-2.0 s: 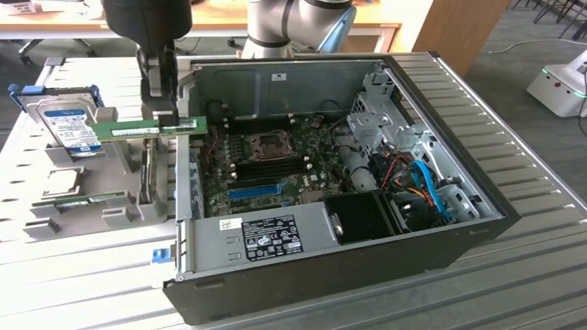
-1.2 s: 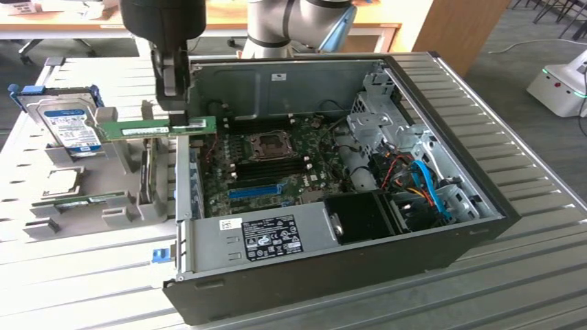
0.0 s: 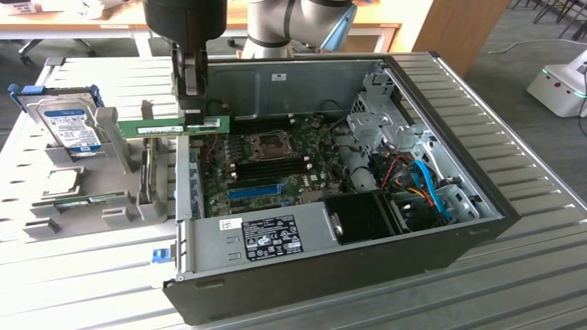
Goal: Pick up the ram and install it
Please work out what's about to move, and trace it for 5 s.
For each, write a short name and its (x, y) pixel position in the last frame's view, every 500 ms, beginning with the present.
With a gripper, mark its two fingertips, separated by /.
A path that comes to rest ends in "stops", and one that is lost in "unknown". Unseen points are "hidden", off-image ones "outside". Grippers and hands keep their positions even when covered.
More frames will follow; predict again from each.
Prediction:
green RAM stick: (174, 127) (175, 127) (176, 126) (177, 126) (181, 126) (188, 126) (195, 126) (205, 125) (217, 124) (227, 124) (238, 123)
black robot gripper: (194, 125)/(194, 121) (195, 124)/(195, 121) (196, 124)/(196, 120) (197, 124)/(197, 120) (200, 124)/(200, 120) (207, 123)/(207, 120) (215, 123)/(214, 119) (225, 122)/(224, 119) (237, 121)/(236, 118) (248, 121)/(247, 117) (259, 120)/(258, 117)

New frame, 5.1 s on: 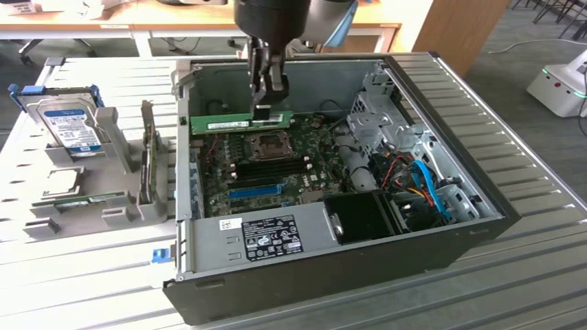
green RAM stick: (240, 123) (250, 122) (259, 122) (264, 121) (266, 121) (266, 120) (266, 118) (265, 115) (264, 113) stops
black robot gripper: (261, 120)/(260, 116) (270, 119)/(269, 115) (280, 118)/(279, 115) (284, 118)/(283, 114) (286, 117)/(285, 114) (286, 117)/(285, 113) (285, 115)/(284, 111) (284, 112)/(283, 109) (283, 110)/(283, 106) stops

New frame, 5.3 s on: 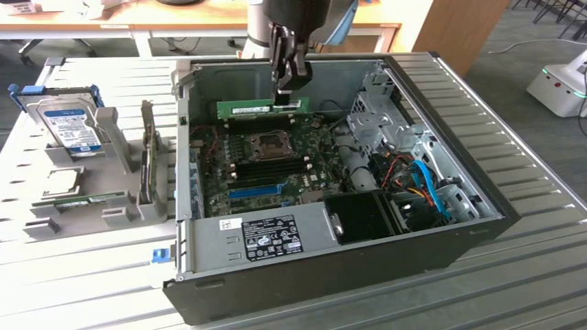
green RAM stick: (262, 108) (262, 107) (262, 105) (263, 105) (265, 105) (271, 105) stops
black robot gripper: (282, 105)/(281, 101) (281, 103)/(281, 100) (281, 102)/(280, 98) (282, 102)/(281, 98) (284, 102)/(283, 98) (289, 101)/(289, 97) stops

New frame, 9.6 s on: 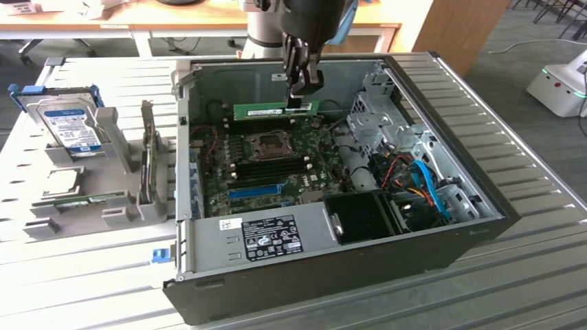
green RAM stick: (276, 111) (276, 111) (276, 111) (276, 112) (276, 116) (275, 120) (275, 123) (275, 127) (274, 131) (274, 135) (274, 138)
black robot gripper: (294, 108)/(293, 105) (294, 108)/(293, 105) (294, 109)/(293, 105) (294, 109)/(293, 105) (293, 113)/(292, 109) (293, 117)/(292, 114) (293, 120)/(292, 117) (291, 125)/(290, 122) (291, 129)/(290, 126) (290, 133)/(289, 129) (290, 136)/(289, 132)

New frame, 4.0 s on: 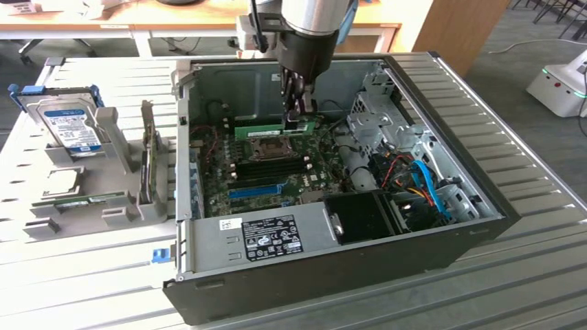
green RAM stick: (274, 131) (274, 135) (274, 138) (274, 141) (273, 145) (273, 149) (273, 152) stops
black robot gripper: (291, 129)/(290, 126) (290, 133)/(289, 129) (290, 136)/(289, 132) (289, 140)/(288, 136) (289, 143)/(288, 139) (288, 146)/(288, 143) (288, 150)/(287, 146) (288, 152)/(287, 148) stops

